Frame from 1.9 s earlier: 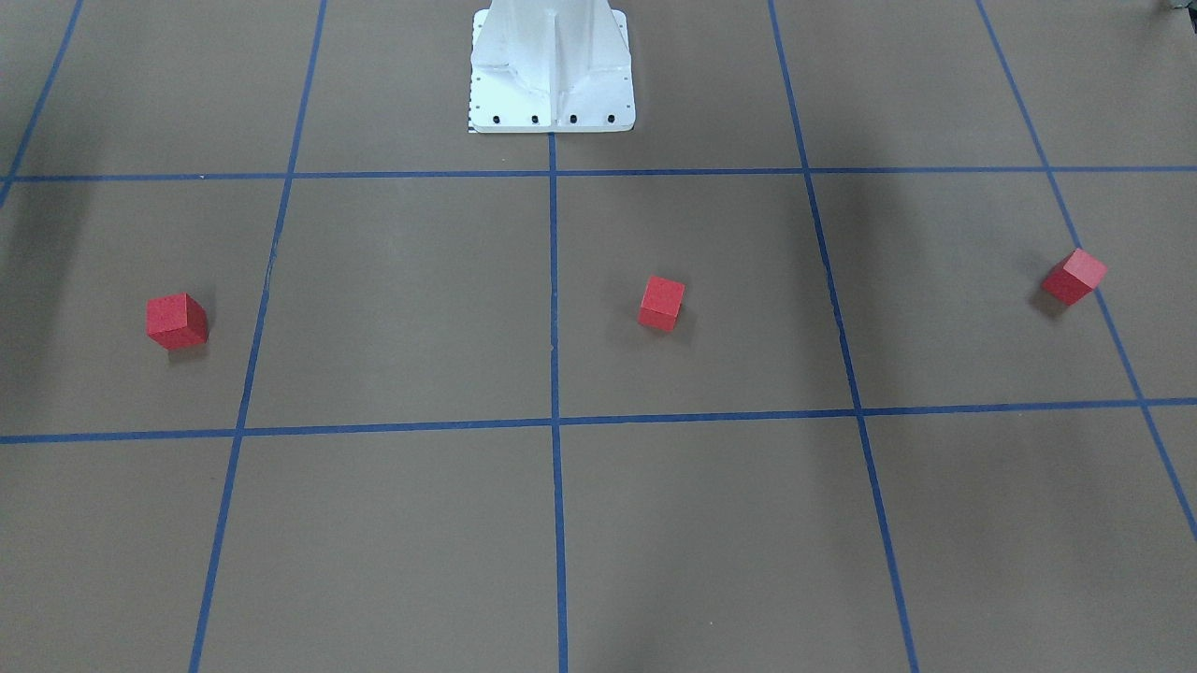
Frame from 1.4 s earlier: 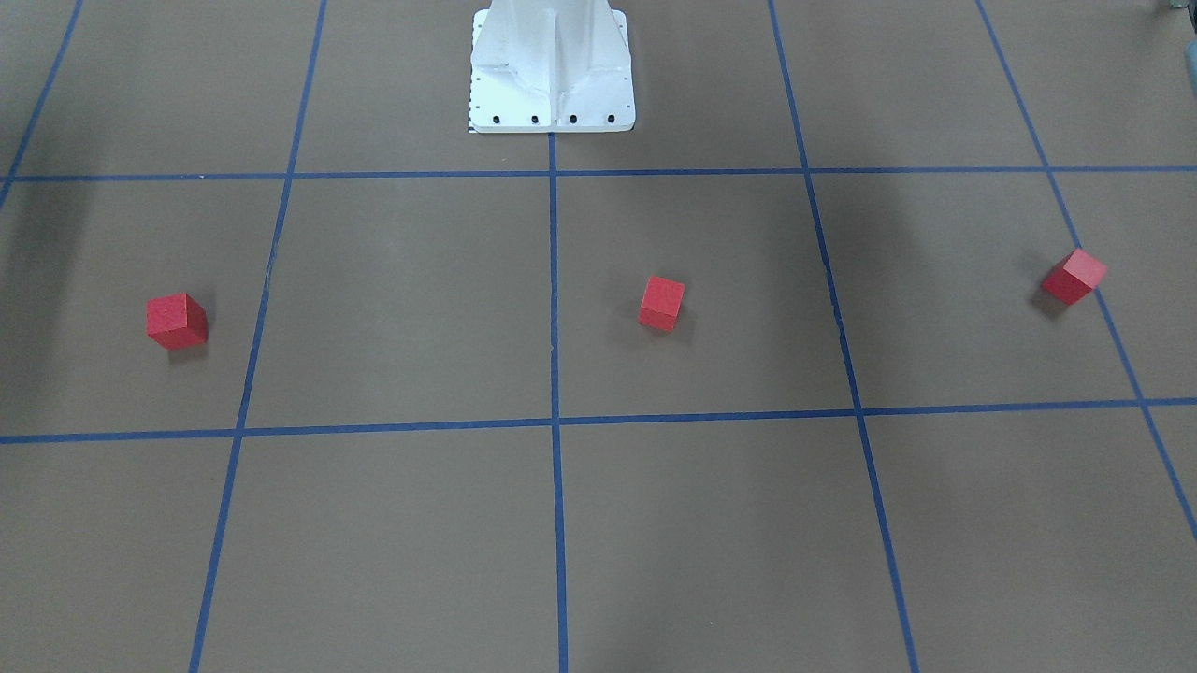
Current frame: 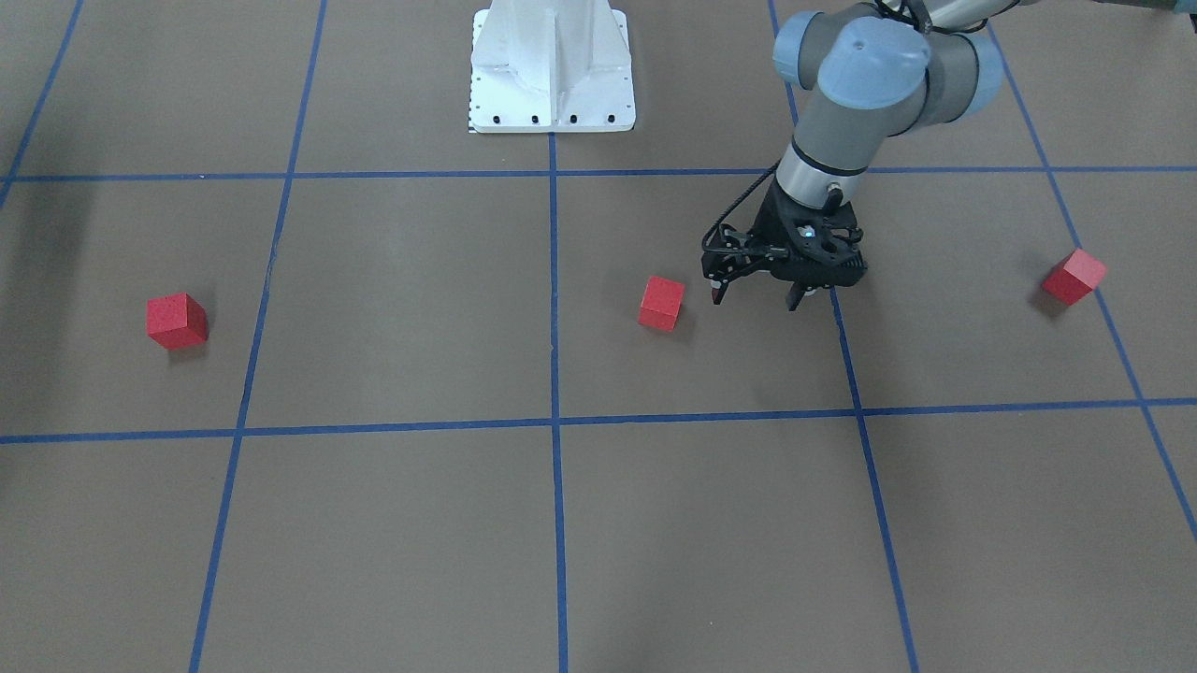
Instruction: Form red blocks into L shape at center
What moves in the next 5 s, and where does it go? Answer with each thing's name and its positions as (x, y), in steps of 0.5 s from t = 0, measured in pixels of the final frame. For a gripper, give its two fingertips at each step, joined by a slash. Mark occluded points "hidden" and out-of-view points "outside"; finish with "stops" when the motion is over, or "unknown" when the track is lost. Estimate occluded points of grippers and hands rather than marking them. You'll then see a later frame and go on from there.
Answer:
red block: (662, 303) (662, 303) (662, 303) (653, 306) (637, 312) (621, 319) (601, 330) (578, 345) (563, 353) stops
robot's left gripper: (784, 307)/(716, 300) (700, 294)/(635, 282) (697, 305)/(635, 293) (693, 304)/(633, 293) (679, 304)/(637, 297) (653, 307)/(615, 302) (604, 337)/(565, 335) (581, 350)/(543, 350) (581, 349)/(543, 349) (580, 345)/(542, 347) (588, 339)/(523, 341)

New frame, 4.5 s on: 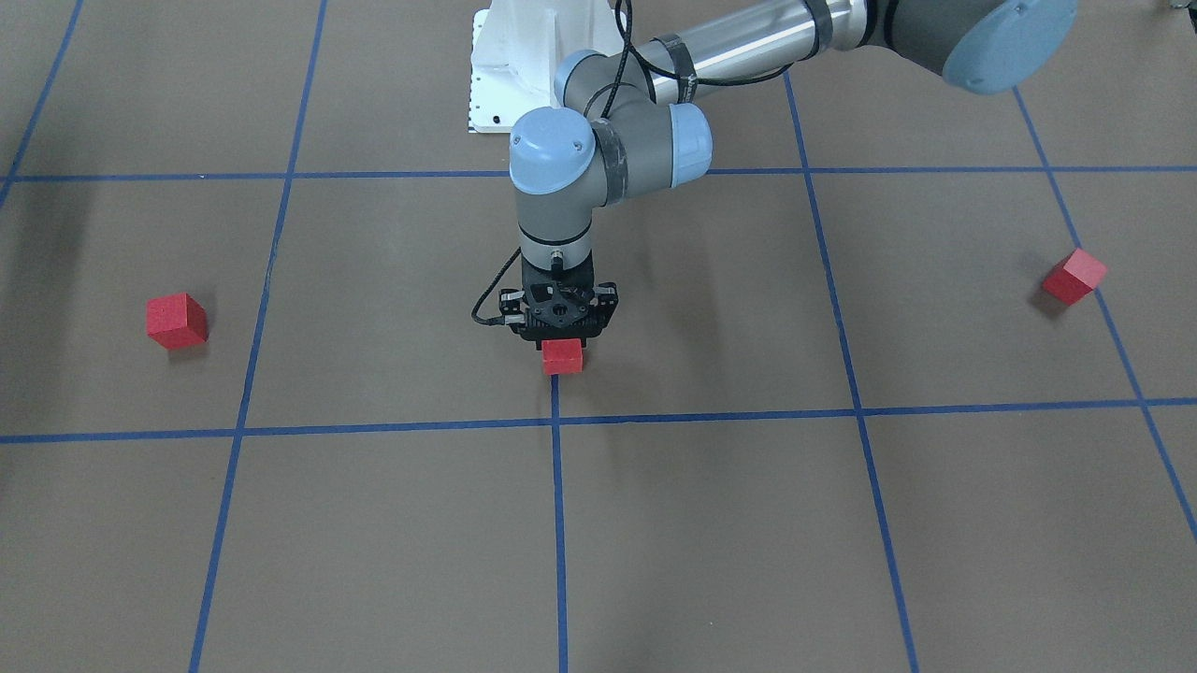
red block: (178, 322) (178, 322) (178, 322) (178, 322) (178, 322) (178, 322) (178, 322) (195, 317) (221, 312) (329, 291) (433, 277)
robot's left gripper: (580, 345)/(542, 347) (587, 338)/(522, 340) (615, 345)/(541, 346) (760, 355)/(682, 350) (804, 354)/(725, 348) (805, 354)/(726, 348) (806, 354)/(728, 348) (806, 352)/(728, 346) (818, 343)/(740, 337) (861, 333)/(784, 329) (905, 329)/(828, 328)
robot's right gripper: outside outside outside (80, 323)/(2, 337) (177, 324)/(103, 333) (207, 314)/(136, 325) (205, 311)/(136, 321) (197, 314)/(154, 321) (230, 301)/(192, 310) (341, 286)/(301, 299) (479, 246)/(440, 258)

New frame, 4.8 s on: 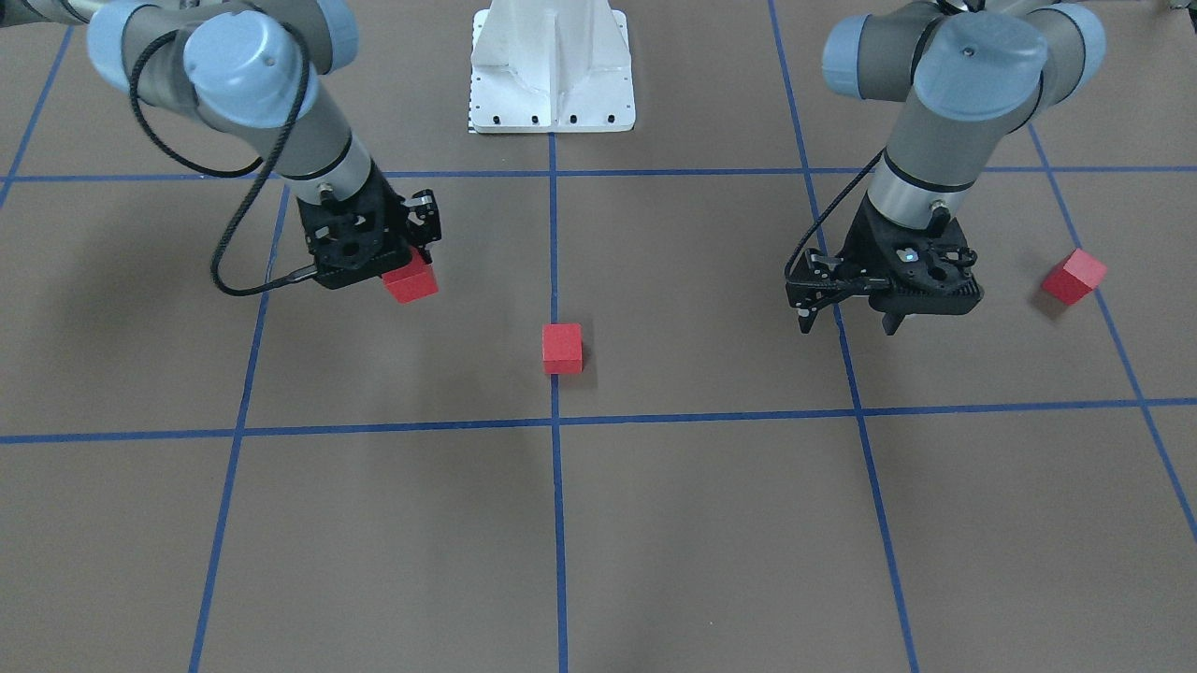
red block: (408, 277) (469, 278) (530, 280) (559, 287) (558, 298) (558, 310) (559, 316) stops
robot's left gripper: (886, 330)/(808, 328) (922, 329)/(847, 327) (929, 328)/(855, 327) stops
robot's right gripper: (422, 261)/(382, 275) (549, 245)/(511, 254) (579, 268)/(541, 271) (579, 291)/(542, 292) (578, 302)/(542, 303) (575, 309)/(539, 310) stops

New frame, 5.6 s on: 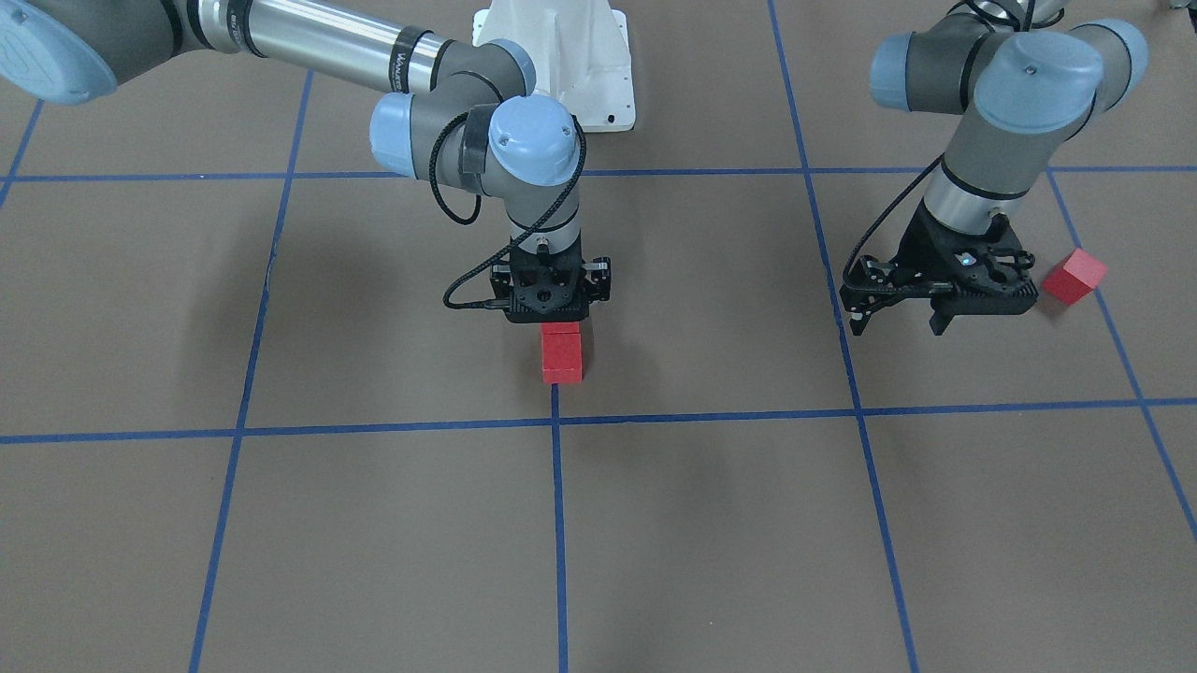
robot's left gripper: (932, 331)/(858, 330) (975, 314)/(900, 311) (1057, 271)/(985, 265) (1112, 246)/(1041, 236) (1151, 242)/(1081, 238) (1155, 236)/(1107, 254) (1156, 251)/(1122, 279) (1150, 262)/(1117, 291) (1123, 270)/(1087, 298) (1097, 269)/(1060, 297) (1093, 267)/(1056, 295)
robot's right gripper: (584, 315)/(528, 317) (563, 330)/(492, 330) (403, 371)/(321, 375) (309, 388)/(222, 396) stops

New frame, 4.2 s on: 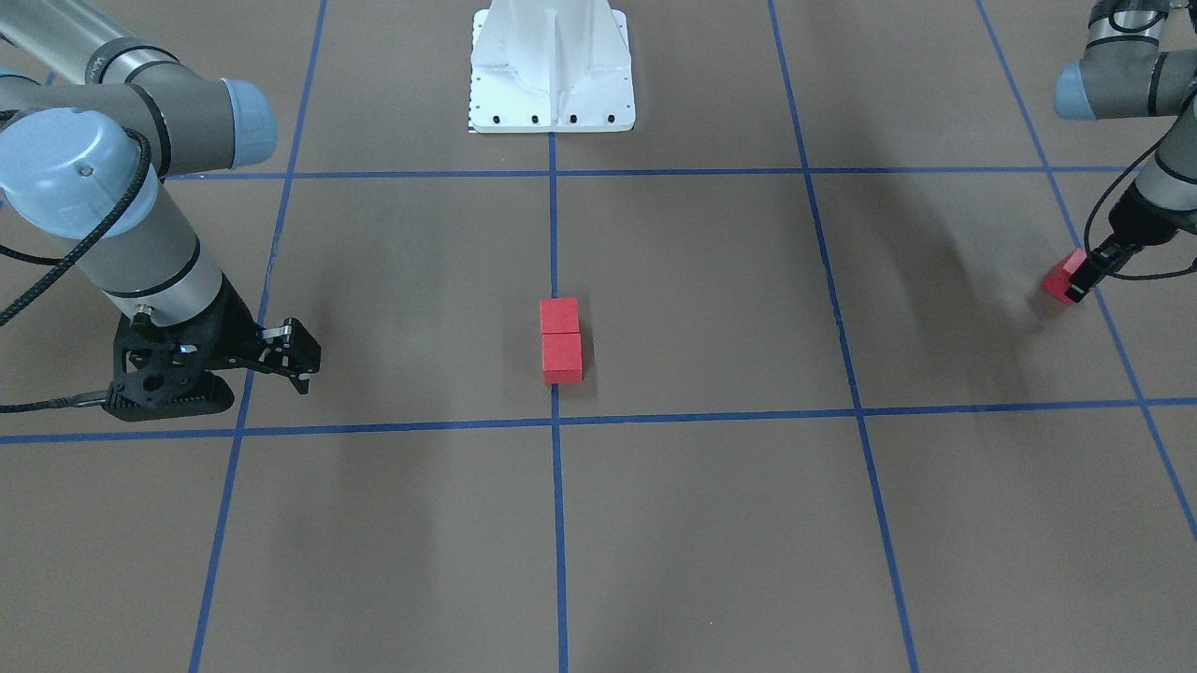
red block: (1074, 277) (1074, 277) (1073, 277) (1072, 279) (1071, 285) (1070, 291) (1021, 304) (926, 326) (831, 347) (737, 353) (674, 357)
robot's left gripper: (1109, 270)/(1072, 298) (1092, 268)/(1055, 296) (1094, 266)/(1058, 293) (1092, 269)/(1061, 293) (1081, 279)/(1060, 295) (1081, 287)/(1059, 303) (1053, 327)/(1031, 347) (994, 362)/(977, 392) (856, 351)/(846, 386) (724, 329)/(717, 364) (681, 342)/(678, 378)
robot's right gripper: (302, 388)/(216, 396) (302, 387)/(216, 396) (304, 387)/(218, 396) (306, 387)/(220, 396) (308, 386)/(221, 395) (305, 384)/(218, 393) (304, 383)/(218, 392) (303, 383)/(217, 393) (331, 367)/(249, 378) (324, 360)/(242, 374) (316, 363)/(232, 376)

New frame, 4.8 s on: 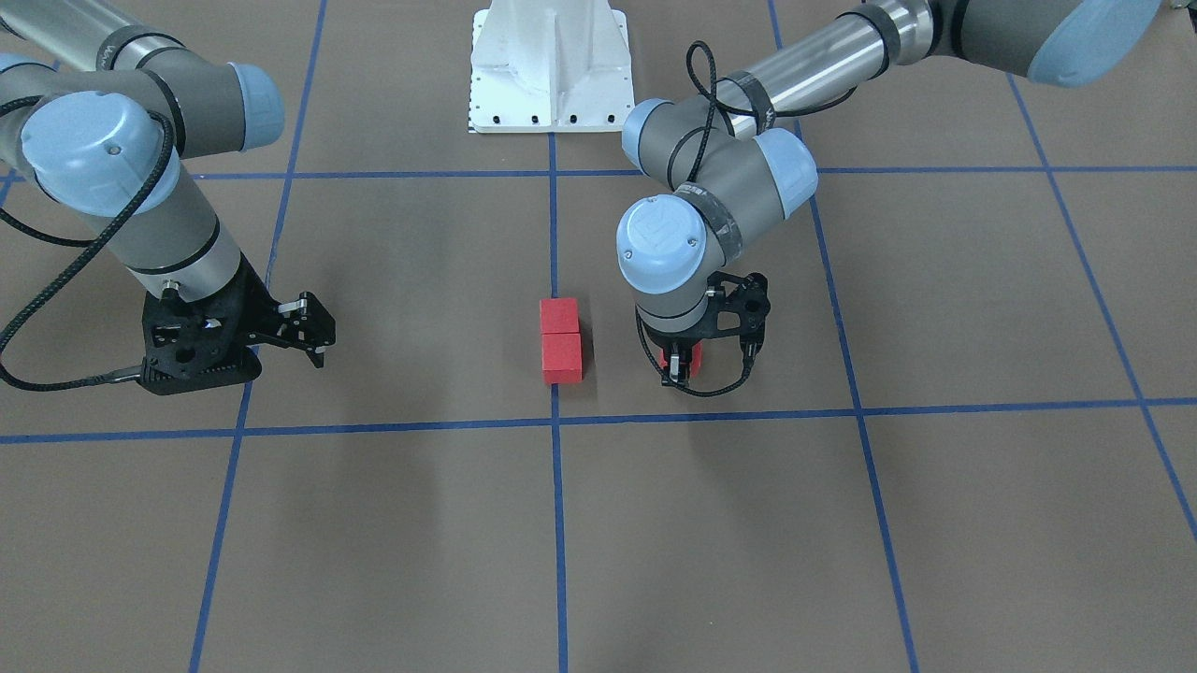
red block: (681, 353) (663, 362) (646, 370) (632, 372) (620, 369) (613, 366) (610, 363) (607, 360) stops
robot's left gripper: (687, 339)/(683, 375) (673, 345)/(671, 381) (648, 357)/(648, 394) (627, 366)/(627, 403) (619, 357)/(619, 393) (615, 352)/(614, 387) (614, 349)/(613, 384) (612, 346)/(612, 382) stops

